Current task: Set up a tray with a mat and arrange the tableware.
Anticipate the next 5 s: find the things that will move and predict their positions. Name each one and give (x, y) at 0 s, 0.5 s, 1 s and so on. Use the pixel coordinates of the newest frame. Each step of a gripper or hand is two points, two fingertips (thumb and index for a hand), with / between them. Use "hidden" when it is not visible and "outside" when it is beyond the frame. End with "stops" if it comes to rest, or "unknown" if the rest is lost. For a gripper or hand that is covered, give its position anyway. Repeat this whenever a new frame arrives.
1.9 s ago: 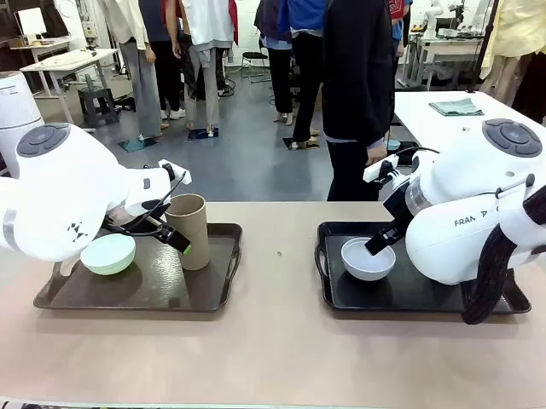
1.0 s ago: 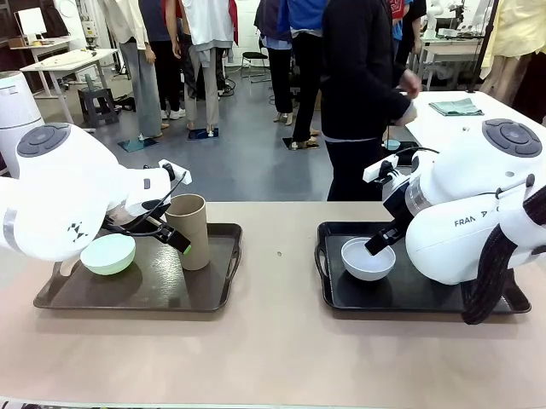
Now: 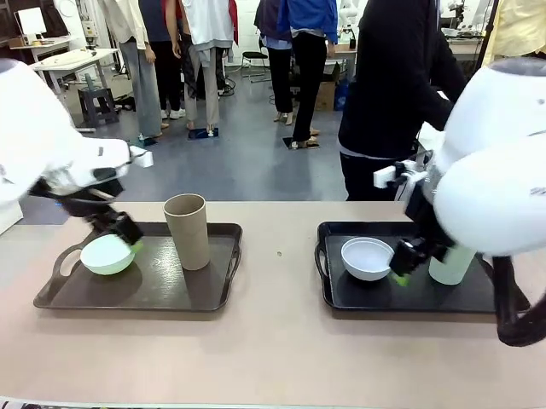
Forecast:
beige cloth mat: hidden hidden hidden hidden (400, 73) (379, 86) (390, 102) (418, 113) (436, 119) (433, 118) (422, 113)
hand on the left: outside outside outside outside (387, 72)/(386, 82) (363, 81)/(360, 90) (373, 93)/(369, 104) (401, 103)/(395, 116) (415, 108)/(411, 123) (405, 104)/(408, 122) (392, 98)/(395, 117)
hand on the right: outside outside outside outside (417, 56)/(406, 76) (400, 70)/(388, 90) (413, 84)/(403, 106) (446, 94)/(433, 118) (468, 98)/(451, 124) (466, 94)/(448, 124) (454, 91)/(433, 123)
robot's left gripper: (134, 250)/(103, 232) (115, 257)/(82, 241) (99, 230)/(79, 237) (79, 213)/(73, 235) (93, 176)/(107, 215) stops
robot's right gripper: (439, 262)/(402, 282) (468, 272)/(425, 290) (516, 270)/(491, 262) outside (526, 270)/(544, 223) (531, 269)/outside stops

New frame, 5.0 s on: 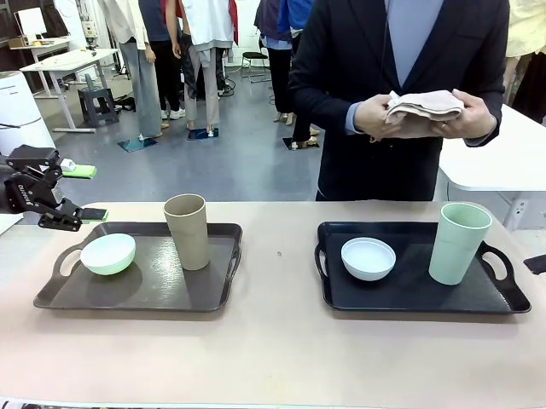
beige cloth mat: (422, 113) (399, 113) (388, 115) (387, 118) (389, 119) (394, 127) (375, 112) (372, 113) (369, 112) (374, 111) (389, 112)
hand on the left: (392, 98)/(395, 117) (378, 86)/(386, 102) (388, 73)/(394, 84) (407, 65)/(406, 74) (413, 68)/(408, 77) (401, 73)/(402, 82) (383, 63)/(386, 71) (351, 38)/(354, 46) (341, 20)/(345, 28) (360, 16)/(365, 26) (388, 18)/(393, 30)
hand on the right: (454, 91)/(433, 123) (431, 103)/(416, 125) (422, 86)/(412, 104) (421, 65)/(414, 82) (418, 70)/(411, 84) (414, 74)/(408, 84) (417, 77)/(409, 86) (428, 116)/(421, 124) (425, 148)/(416, 155) (418, 128)/(409, 136) (417, 80)/(410, 93)
robot's left gripper: (93, 176)/(106, 215) (103, 169)/(113, 206) (204, 149)/(191, 163) (246, 180)/(228, 179) (318, 178)/(282, 179) (352, 174)/(312, 178) (351, 178)/(310, 182) (355, 214)/(311, 216) (357, 218)/(314, 220) (362, 239)/(321, 241) (364, 235)/(324, 237)
robot's right gripper: (530, 269)/outside (530, 266)/outside outside outside outside outside outside (537, 206)/outside (536, 204)/outside (501, 208)/(528, 234) (479, 212)/(507, 236)

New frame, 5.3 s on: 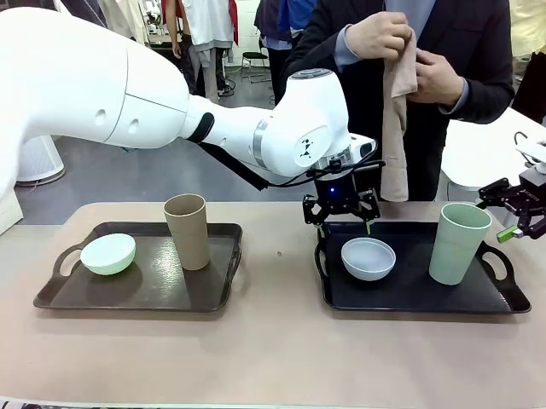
pale blue-white bowl: (369, 258) (369, 258) (369, 258) (369, 258) (369, 258) (369, 258) (369, 258) (368, 258) (367, 257) (373, 248) (387, 212)
tall mint green cup: (458, 243) (458, 243) (458, 244) (450, 240) (437, 234) (433, 233) (431, 233) (431, 234) (432, 233) (443, 225) (477, 198)
beige cloth mat: (398, 112) (393, 125) (398, 134) (401, 122) (404, 104) (404, 104) (404, 109) (406, 113) (402, 109) (405, 101) (405, 111)
hand on the left: (404, 19)/(410, 32) (410, 36)/(426, 50) (415, 62)/(425, 75) (388, 49)/(395, 60) (344, 28)/(351, 35) (346, 23)/(354, 29) (362, 25)/(374, 30) (380, 33)/(395, 38) (373, 30)/(387, 36) (347, 20)/(358, 28) (333, 9)/(342, 20)
hand on the right: (416, 52)/(411, 66) (431, 44)/(424, 64) (420, 64)/(422, 75) (455, 55)/(449, 64) (491, 32)/(486, 40) (488, 23)/(482, 32) (471, 23)/(464, 31) (447, 34)/(441, 41) (450, 32)/(440, 39) (478, 19)/(467, 29) (499, 49)/(492, 58)
robot's left gripper: (366, 232)/(326, 234) (366, 234)/(327, 236) (368, 241)/(329, 240) (372, 249)/(334, 247) (365, 260)/(327, 255) (362, 254)/(324, 250) (355, 257)/(329, 254) (352, 259)/(330, 256) (344, 258)/(340, 257) (347, 253)/(345, 253) (360, 206)/(358, 206)
robot's right gripper: (469, 216)/(498, 240) (470, 217)/(498, 240) (457, 238)/(487, 261) (448, 238)/(472, 261) (428, 237)/(448, 258) (421, 235)/(441, 255) (419, 240)/(432, 252) (416, 236)/(436, 254) (421, 245)/(425, 248) (424, 230)/(444, 249) (461, 194)/(488, 219)

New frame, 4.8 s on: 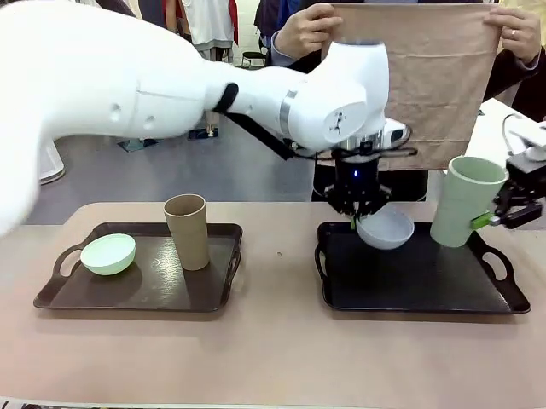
pale blue-white bowl: (385, 226) (389, 199) (390, 202) (392, 201) (392, 201) (392, 201) (392, 201) (392, 201) (392, 201) (392, 231) (389, 248)
tall mint green cup: (466, 200) (488, 195) (488, 194) (488, 194) (488, 194) (488, 194) (488, 194) (488, 194) (488, 194) (469, 218) (461, 226)
beige cloth mat: (406, 84) (406, 154) (414, 227) (424, 268) (429, 285) stops
hand on the left: (333, 9)/(342, 20) outside (324, 237)/(327, 248) (338, 278)/(340, 297) (341, 270)/(335, 301) (314, 174)/(320, 185) (322, 142)/(328, 147) (322, 199)/(314, 205) (313, 202)/(308, 209) outside outside
hand on the right: (492, 11)/(485, 19) (505, 115)/(499, 124) (506, 241)/(505, 251) (524, 290)/(536, 306) (534, 291)/(532, 306) (523, 175)/(517, 184) (456, 151)/(450, 154) (439, 184)/(433, 192) (426, 194)/(431, 202) (403, 178)/(401, 185) outside
robot's left gripper: (357, 228)/(355, 228) (360, 201)/(357, 201) (360, 204)/(358, 204) (361, 203)/(359, 203) (361, 203)/(359, 203) (361, 203)/(359, 203) (361, 203)/(359, 203) (361, 203)/(359, 203) (361, 205)/(359, 205) (365, 237)/(363, 237) (364, 248)/(362, 248)
robot's right gripper: (445, 204)/(470, 227) (466, 198)/(494, 224) (466, 197)/(494, 223) (465, 197)/(493, 223) (465, 197)/(493, 223) (465, 197)/(493, 223) (465, 197)/(493, 223) (465, 197)/(493, 223) (465, 198)/(493, 224) (450, 223)/(475, 247) (442, 228)/(466, 251)

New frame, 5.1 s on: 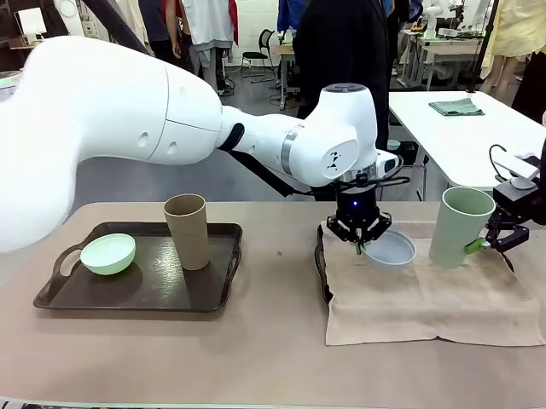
pale blue-white bowl: (388, 251) (386, 258) (384, 259) stops
tall mint green cup: (460, 227) (459, 233) (460, 235) (460, 238) stops
teal cloth mat: (456, 107) (456, 107) (457, 107) (457, 107) (454, 102) (432, 83) (402, 80) (372, 78) (341, 78) (298, 88) (227, 89)
hand on the left: outside (429, 127)/(426, 137) (438, 120)/(438, 126) (447, 113)/(450, 115) (454, 107)/(460, 107) outside outside outside (332, 49)/(334, 59) outside (220, 60)/(214, 67)
hand on the right: outside outside outside outside outside outside outside outside (351, 52)/(345, 68) (297, 70)/(289, 81) (220, 65)/(211, 79)
robot's left gripper: (362, 252)/(360, 252) (360, 259)/(358, 259) (378, 255)/(341, 254) (373, 253)/(344, 252) (372, 248)/(341, 248) (335, 203)/(298, 199) (262, 182)/(226, 172) (280, 185)/(244, 176) (280, 183)/(243, 174) (277, 179)/(240, 171) (171, 158)/(138, 158)
robot's right gripper: (442, 228)/(466, 251) (441, 233)/(465, 256) (442, 239)/(470, 264) (452, 233)/(478, 257) (475, 227)/(494, 250) (532, 198)/(540, 210) (544, 187)/outside (544, 187)/outside outside outside outside

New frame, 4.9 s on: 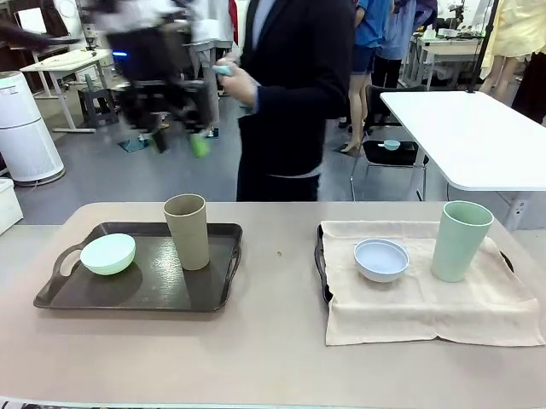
teal cloth mat: (235, 88) (202, 94) (184, 101) (171, 108) (159, 115) (156, 114) (154, 113) (149, 110) stops
hand on the left: (231, 60)/(224, 66) (184, 59)/(183, 69) (160, 62)/(162, 71) (147, 67)/(154, 76) (133, 72)/(145, 82) (128, 73)/(139, 83) (123, 74)/(133, 83) (126, 61)/(130, 71) (131, 45)/(127, 56) (133, 51)/(131, 60) (135, 57)/(135, 64)
hand on the right: (228, 64)/(218, 78) (201, 71)/(195, 86) (193, 79)/(186, 94) (178, 81)/(173, 97) (164, 84)/(160, 100) (164, 83)/(159, 97) (164, 82)/(157, 95) (163, 75)/(159, 88) (162, 66)/(160, 79) (155, 64)/(153, 78) (149, 62)/(146, 77)
robot's left gripper: (201, 156)/(165, 154) (180, 163)/(147, 162) (144, 139)/(119, 156) (42, 159)/(40, 189) (22, 140)/(25, 176) outside/(5, 174) (0, 139)/(7, 176) (9, 128)/(17, 169) (11, 131)/(19, 171) (11, 131)/(19, 171) (4, 111)/outside
robot's right gripper: outside outside outside outside outside outside outside outside outside outside (544, 181)/outside

